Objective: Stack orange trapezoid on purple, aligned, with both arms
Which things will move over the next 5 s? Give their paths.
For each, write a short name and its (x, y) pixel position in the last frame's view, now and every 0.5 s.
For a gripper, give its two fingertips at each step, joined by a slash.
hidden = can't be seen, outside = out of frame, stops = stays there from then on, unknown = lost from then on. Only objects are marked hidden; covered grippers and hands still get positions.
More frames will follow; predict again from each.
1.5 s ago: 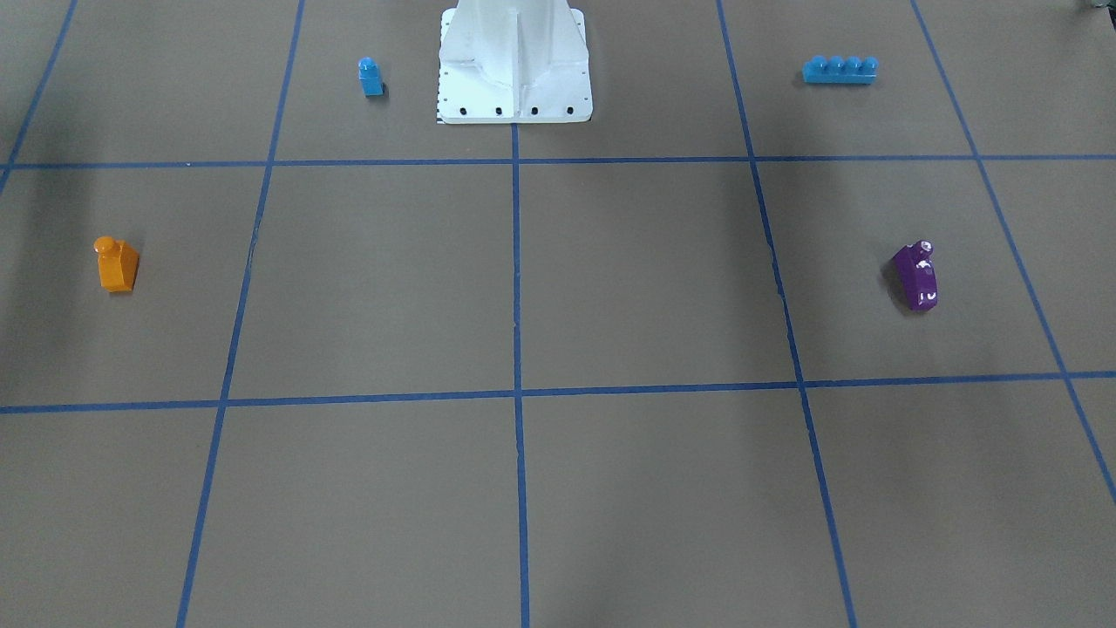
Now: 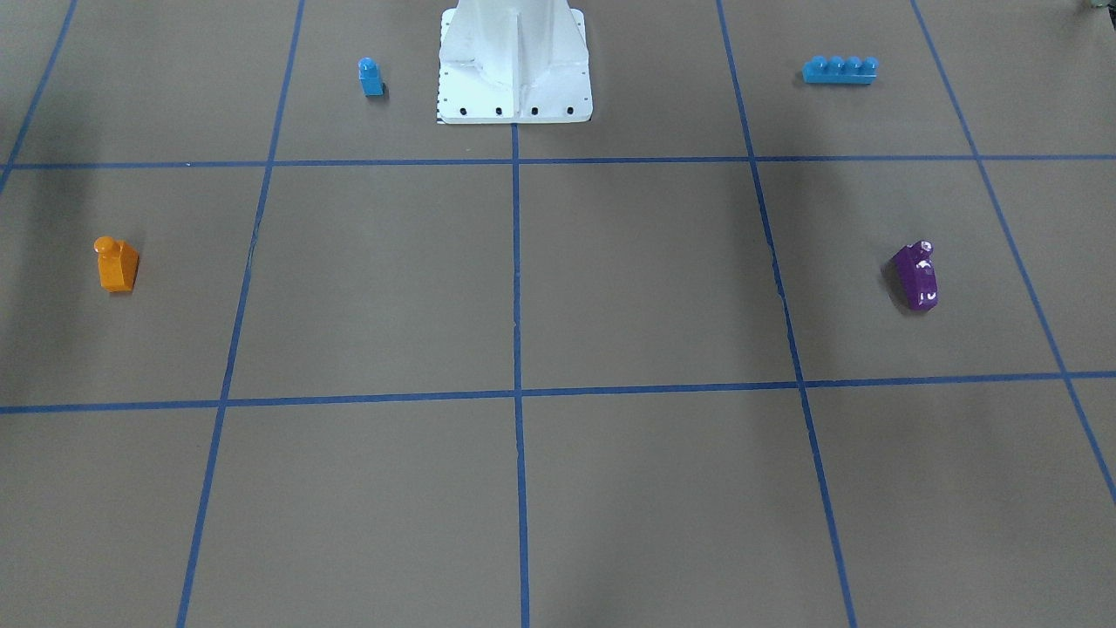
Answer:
purple trapezoid block: (915, 277) (915, 277) (915, 277) (916, 277) (917, 277) (858, 269) (764, 256) (671, 242) (601, 254) (534, 269) (514, 273)
robot's left gripper: outside/(1094, 230) (1055, 266)/(994, 253) (966, 275)/(911, 272) (939, 274)/(885, 273) (924, 272)/(894, 272) (902, 266)/(882, 264) (833, 250)/(812, 245) (692, 232)/(669, 227) (566, 244)/(544, 242) (523, 263)/(501, 262) (522, 265)/(501, 264)

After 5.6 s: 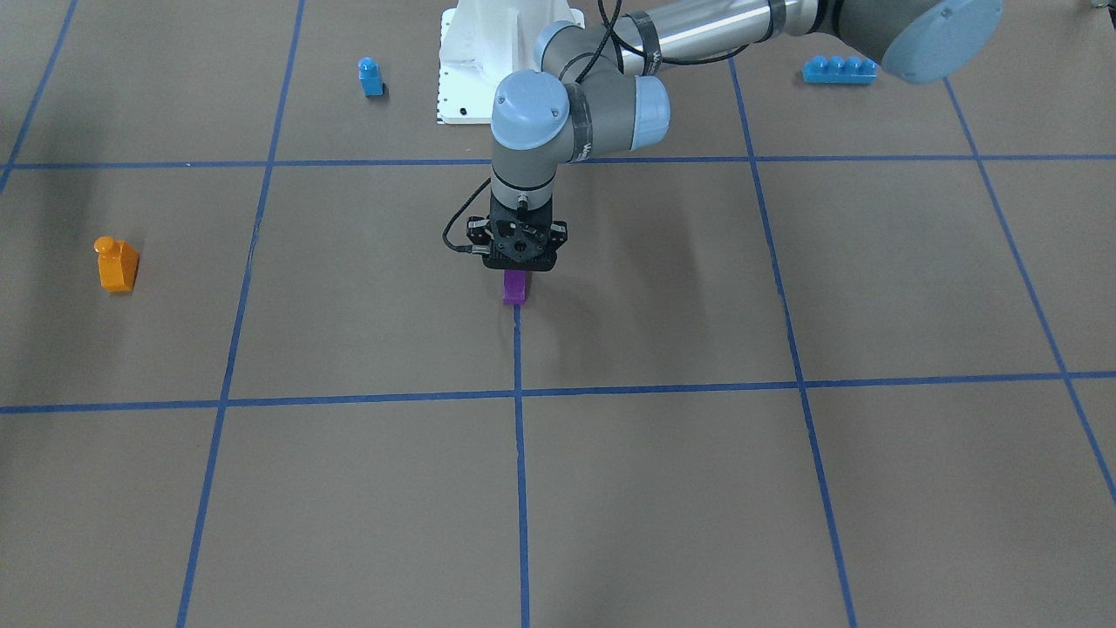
orange trapezoid block: (115, 265) (115, 265) (115, 265) (115, 265) (115, 265) (115, 265) (115, 265) (115, 265) (131, 270) (149, 276) (183, 278)
robot's left gripper: (521, 263)/(500, 262) (527, 262)/(493, 259) (550, 246)/(491, 242) (650, 192)/(583, 185) (823, 190)/(753, 169) (972, 198)/(901, 167) (1000, 196)/(929, 163) (1001, 196)/(929, 163) (1000, 197)/(928, 164) (1001, 196)/(930, 164) (1092, 189)/(1013, 167)
robot's right gripper: outside outside outside (0, 235)/outside (93, 251)/(25, 253) (116, 252)/(49, 255) (124, 248)/(59, 253) (134, 248)/(71, 253) (134, 255)/(85, 258) (137, 263)/(114, 265) (183, 272)/(159, 274)

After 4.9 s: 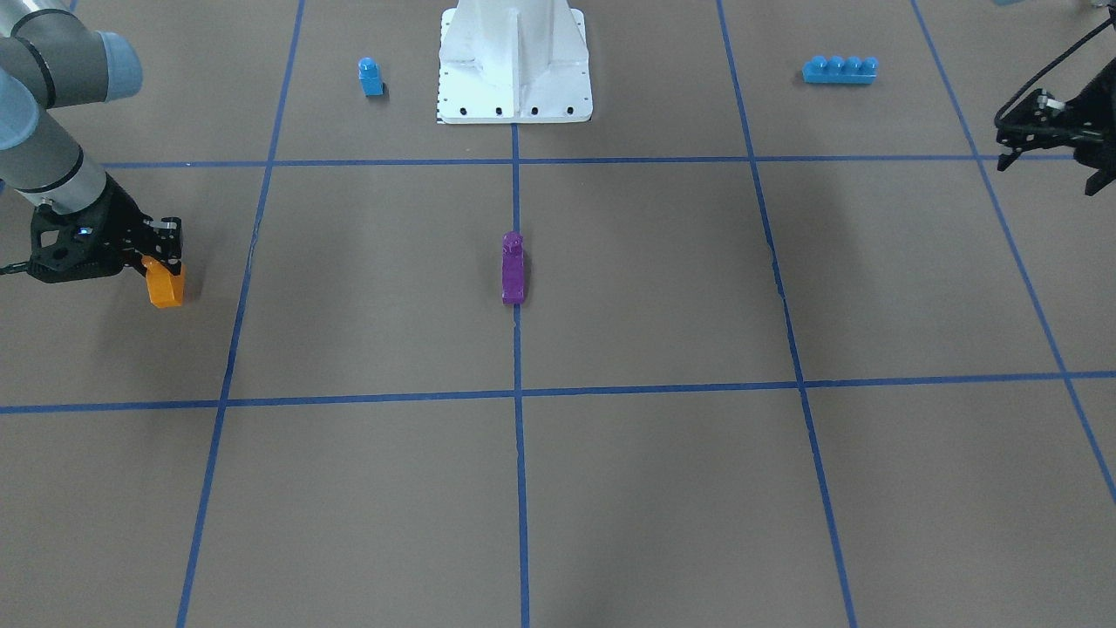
orange trapezoid block: (164, 281) (279, 261) (370, 247) (420, 244) (470, 241) (503, 241) stops
robot's left gripper: (1074, 192)/(996, 169) outside/(1065, 156) outside/(1065, 148) outside/(1064, 147) outside/(1064, 147) outside/(1064, 148) stops
robot's right gripper: (174, 273)/(151, 275) (261, 267)/(236, 268) (402, 234)/(378, 233) (491, 233)/(468, 231) (511, 237)/(488, 235) (519, 244)/(496, 242) stops

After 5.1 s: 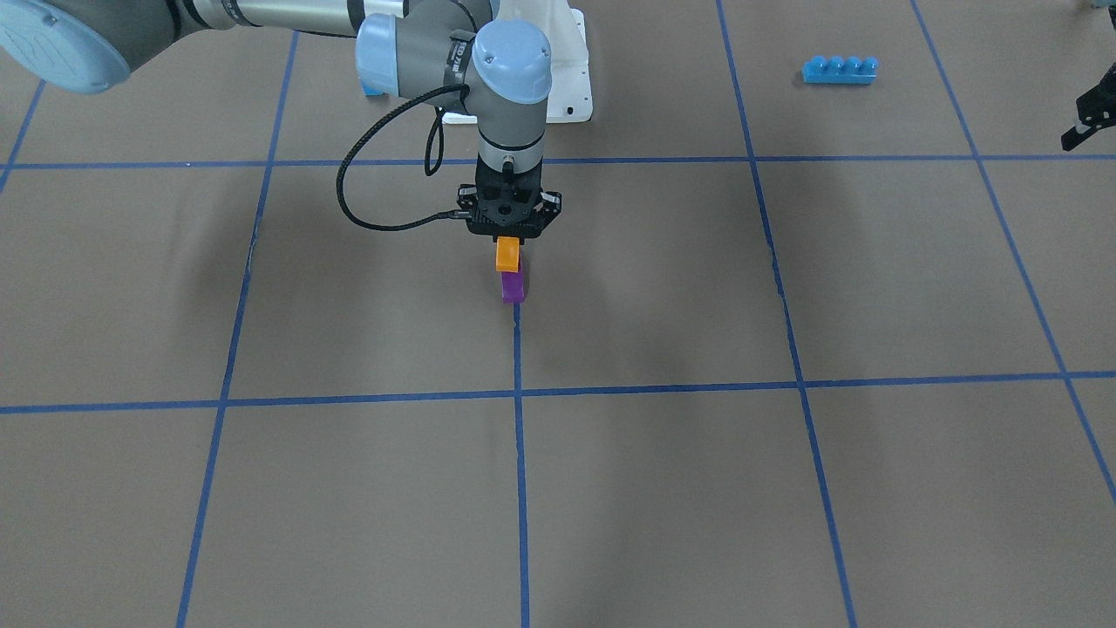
robot's left gripper: outside/(1058, 149) outside/(1058, 149) outside/(1060, 153) outside/(1084, 163) outside outside outside outside outside outside outside
robot's right gripper: (523, 250)/(501, 248) (538, 251)/(489, 247) (538, 258)/(476, 253) (502, 274)/(434, 267) (370, 274)/(292, 275) (103, 289)/(12, 303) outside outside outside outside outside

